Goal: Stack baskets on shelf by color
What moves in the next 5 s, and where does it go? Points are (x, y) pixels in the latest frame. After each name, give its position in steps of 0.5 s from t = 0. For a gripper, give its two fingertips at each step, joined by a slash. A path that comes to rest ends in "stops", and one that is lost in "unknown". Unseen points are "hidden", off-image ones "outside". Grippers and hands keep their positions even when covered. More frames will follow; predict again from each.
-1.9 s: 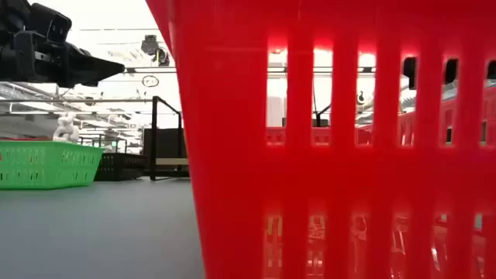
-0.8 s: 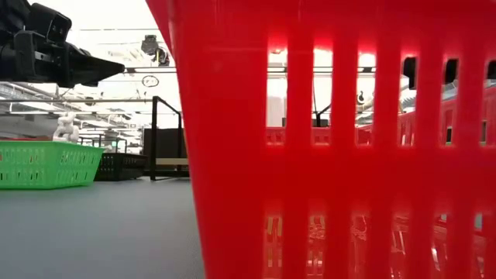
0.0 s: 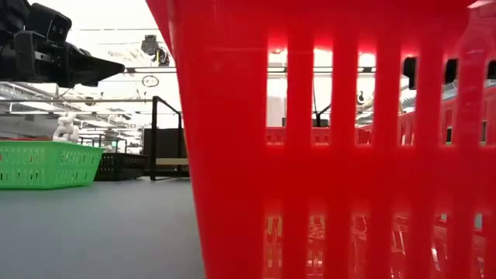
black plastic basket: (116, 167) (116, 167) (116, 167) (116, 167) (116, 167) (116, 167) (116, 167) (116, 167) (120, 142) (127, 101) (133, 68)
left gripper: (125, 67)/(124, 70) (125, 67)/(124, 70) (122, 47)/(121, 50) (122, 38)/(121, 41) (129, 76)/(129, 78) (132, 105)/(131, 108) (123, 135)/(126, 131) (116, 157)/(122, 152) (121, 139)/(128, 135) (135, 96)/(139, 94) (155, 58)/(158, 57)
right gripper: (381, 67)/(383, 69) (381, 67)/(383, 69) (383, 55)/(385, 57) (381, 47)/(383, 50) (367, 56)/(369, 58) (362, 57)/(364, 60) (354, 70)/(356, 79) (349, 68)/(351, 79) (348, 67)/(350, 78) (349, 70)/(351, 82) (350, 73)/(352, 86)

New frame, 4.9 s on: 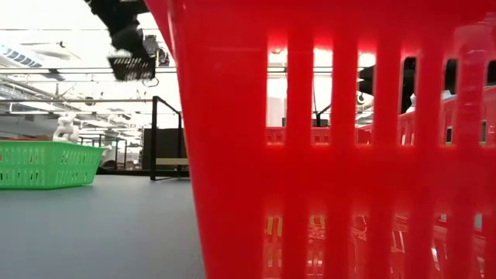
black plastic basket: (133, 68) hidden hidden (197, 138) (197, 140) (197, 143) stops
left gripper: (146, 62)/(149, 60) (194, 43)/(197, 41) (203, 101)/(206, 99) (205, 136)/(208, 135) (203, 134)/(210, 133) (201, 132)/(211, 130) (203, 118)/(215, 116) (221, 81)/(232, 79) (223, 91)/(235, 87) (193, 122)/(207, 118) (194, 155)/(204, 153)
right gripper: (350, 73)/(352, 85) (349, 74)/(350, 88) (347, 77)/(349, 90) (347, 77)/(349, 90) (347, 77)/(349, 90) (347, 77)/(349, 90) (347, 77)/(349, 90) (348, 67)/(349, 79) (348, 58)/(350, 71) stops

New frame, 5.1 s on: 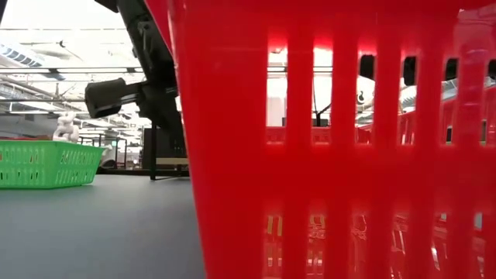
green plastic basket: hidden (281, 98) (256, 37) (253, 81) (254, 102) (254, 112) hidden hidden hidden hidden hidden
left gripper: (197, 161)/(205, 159) (203, 102)/(206, 101) (217, 35)/(220, 33) (226, 72)/(229, 70) (230, 94)/(233, 92) (231, 106)/(234, 105) (226, 121)/(229, 119) (224, 129)/(227, 127) (223, 133)/(226, 131) (222, 135)/(225, 133) (218, 136)/(221, 135)

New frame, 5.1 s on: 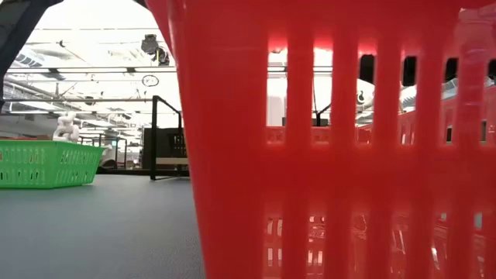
black plastic basket: (196, 145) (194, 145) (192, 145) (192, 145) (192, 145) (192, 145) (192, 145) (179, 143) stops
left gripper: (217, 136)/(220, 135) (217, 136)/(221, 135) (217, 135)/(223, 133) (217, 131)/(227, 129) (218, 107)/(229, 105) (211, 98)/(222, 96) (198, 119)/(208, 116) (192, 130)/(200, 127) (198, 128)/(206, 125) (200, 131)/(208, 129) (194, 140)/(202, 138)

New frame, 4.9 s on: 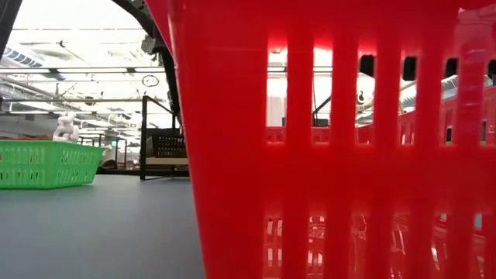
left gripper: (195, 139)/(203, 137) (191, 142)/(199, 140) (187, 144)/(195, 142) (184, 145)/(192, 143) (186, 145)/(193, 143) (187, 141)/(195, 140) (214, 118)/(222, 116) (239, 115)/(248, 112) (252, 116)/(262, 113) outside outside
right gripper: (347, 57)/(349, 69) (347, 57)/(349, 69) (347, 57)/(349, 69) (347, 57)/(349, 70) (347, 59)/(349, 71) (347, 59)/(349, 71) (347, 54)/(349, 66) (348, 34)/(350, 46) (349, 19)/(350, 31) outside outside

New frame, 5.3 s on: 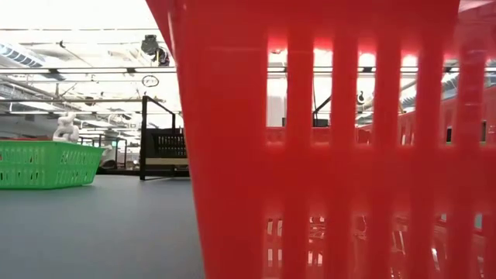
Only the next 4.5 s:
red plastic basket: hidden hidden hidden hidden (0, 149) (104, 100) hidden (257, 90) (286, 103) (295, 118)
left gripper: outside outside outside outside outside outside (207, 47)/(210, 45) (259, 75)/(262, 73) (292, 94)/(295, 93) (298, 109)/(301, 107)

